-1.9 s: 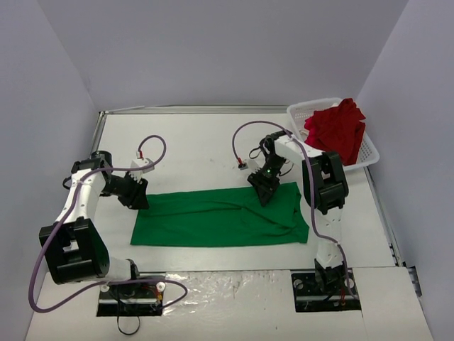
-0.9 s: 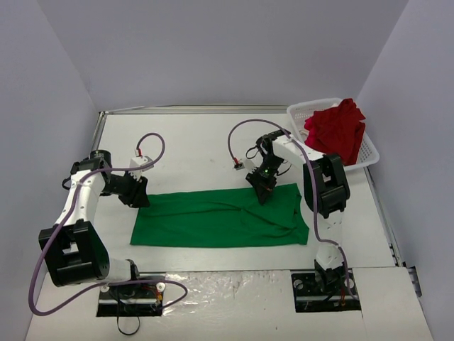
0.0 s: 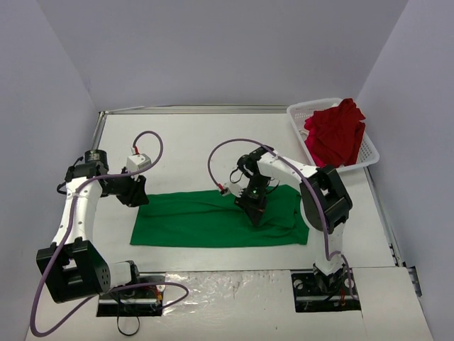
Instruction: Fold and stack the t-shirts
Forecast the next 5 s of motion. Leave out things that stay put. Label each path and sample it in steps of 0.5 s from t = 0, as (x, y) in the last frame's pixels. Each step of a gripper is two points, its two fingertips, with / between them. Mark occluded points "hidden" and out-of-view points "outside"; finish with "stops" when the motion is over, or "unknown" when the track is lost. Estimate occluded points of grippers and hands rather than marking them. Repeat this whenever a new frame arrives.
robot's left gripper: (145, 200)/(148, 203) (143, 200)/(146, 203) (143, 199)/(146, 202) (143, 200)/(148, 204) (141, 205)/(146, 209) (142, 204)/(146, 206) (146, 205)/(146, 205) (144, 206)/(144, 206) (142, 221)/(142, 221) (140, 224)/(140, 224) (140, 225)/(140, 226)
robot's right gripper: (255, 227)/(255, 227) (251, 234)/(251, 234) (245, 236)/(246, 233) (254, 223)/(256, 217) (270, 214)/(273, 209) (270, 217)/(273, 213) (270, 219)/(273, 215) (271, 219)/(274, 215) (271, 220)/(274, 216) stops

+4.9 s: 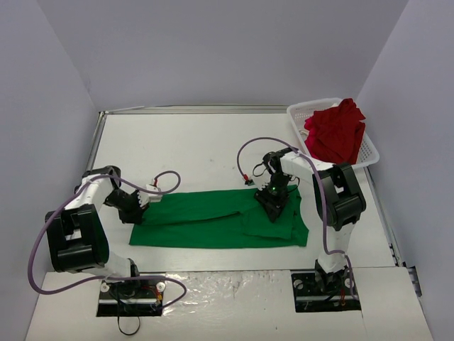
green t-shirt: (222, 219) (222, 219) (222, 219) (219, 215) (207, 202) (206, 189) (212, 180) (223, 183) (233, 187) stops
robot's left gripper: (140, 226)/(140, 226) (138, 225)/(138, 226) (139, 207)/(139, 208) (144, 209)/(144, 209) (146, 202)/(146, 202) (154, 207)/(154, 207) (173, 211)/(173, 211) (197, 222)/(197, 222) (219, 234)/(219, 234) (219, 238)/(219, 238) (212, 222)/(212, 222)
robot's right gripper: (272, 222)/(275, 219) (272, 223)/(276, 219) (273, 222)/(275, 219) (272, 216)/(272, 216) (255, 177)/(255, 177) (244, 144)/(244, 144) (243, 136)/(243, 136) (241, 135)/(241, 135) (234, 137)/(235, 136) (232, 138)/(232, 138) (239, 125)/(239, 125)

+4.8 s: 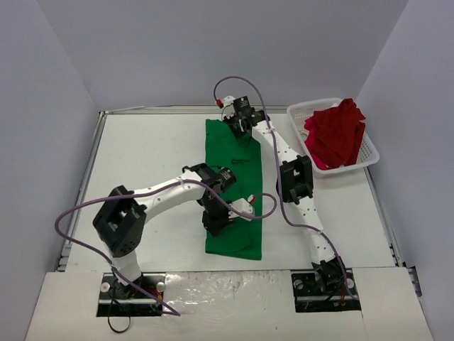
green t-shirt: (233, 189) (233, 189) (233, 189) (233, 189) (233, 185) (233, 172) (229, 163) (230, 159) stops
robot's left gripper: (216, 237)/(216, 237) (185, 179)/(185, 179) (155, 180)/(157, 181) (138, 177)/(156, 185) (135, 177)/(157, 186) (134, 176)/(155, 185) (135, 178)/(157, 187) (136, 179)/(157, 187) (132, 175)/(154, 184) (148, 183)/(167, 197) (183, 195)/(193, 216)
robot's right gripper: (234, 134)/(234, 134) (242, 146)/(242, 146) (239, 207)/(239, 207) (240, 213)/(240, 213) (242, 208)/(242, 208) (240, 192)/(240, 192) (238, 180)/(238, 180) (239, 177)/(239, 177) (254, 177)/(261, 165) (285, 193)/(293, 185) (294, 190)/(304, 185)

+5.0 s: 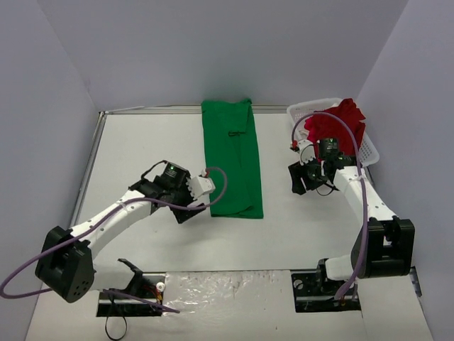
robot's left gripper: (180, 194)/(190, 214) (200, 194)/(208, 217) (206, 197)/(213, 220) (208, 198)/(214, 219) (211, 207)/(213, 214) (214, 214)/(214, 214) (219, 209)/(219, 209) (218, 211)/(218, 211) (216, 213)/(216, 213) stops
robot's right gripper: (294, 191)/(304, 185) (300, 187)/(310, 183) (301, 187)/(311, 183) (301, 187)/(311, 183) (301, 188)/(312, 184) (291, 190)/(300, 184) (279, 198)/(285, 191) (273, 207)/(276, 199) (264, 215)/(265, 207) (259, 221)/(260, 214) (259, 218)/(260, 215)

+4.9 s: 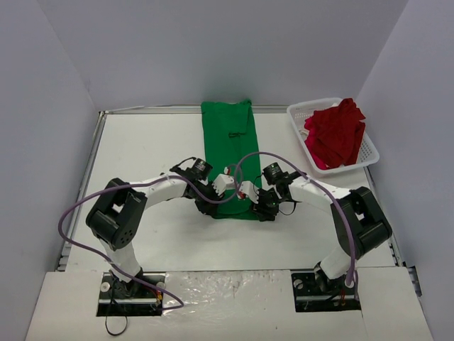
green t-shirt: (233, 161) (232, 161) (231, 164) (231, 171) (229, 175) (229, 170) (228, 168) (229, 164) stops
robot's left gripper: (215, 216)/(215, 216) (213, 215)/(213, 215) (211, 217)/(211, 217) (206, 225)/(206, 225) (204, 229)/(204, 229) (205, 216)/(205, 216) (205, 197)/(205, 197) (207, 166)/(207, 166) (205, 162)/(205, 162) (203, 162)/(204, 165) (197, 173)/(199, 177)
robot's right gripper: (260, 221)/(260, 214) (259, 217)/(259, 216) (263, 215)/(263, 215) (263, 218)/(263, 218) (263, 220)/(263, 220) (262, 211)/(261, 210) (259, 190)/(259, 189) (257, 164)/(257, 164) (251, 160)/(251, 160) (252, 160)/(252, 156) (252, 157)/(256, 146)

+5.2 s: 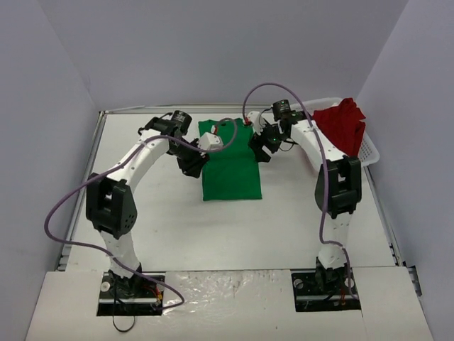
green t-shirt: (230, 161) (230, 161) (230, 161) (229, 161) (228, 163) (226, 167) stops
robot's left gripper: (197, 172)/(199, 177) (205, 195)/(206, 200) (207, 193)/(209, 198) (206, 200)/(208, 205) (207, 202)/(207, 202) (208, 210)/(208, 210) (203, 212)/(203, 212) (208, 211)/(208, 211) stops
robot's right gripper: (257, 161)/(264, 148) (266, 190)/(274, 177) (266, 197)/(275, 185) (266, 198)/(275, 186) (265, 203)/(272, 192) (260, 204)/(264, 191) (253, 204)/(255, 198) (257, 198)/(260, 191) (263, 205)/(264, 201) (258, 214)/(260, 207) (258, 212)/(260, 202)

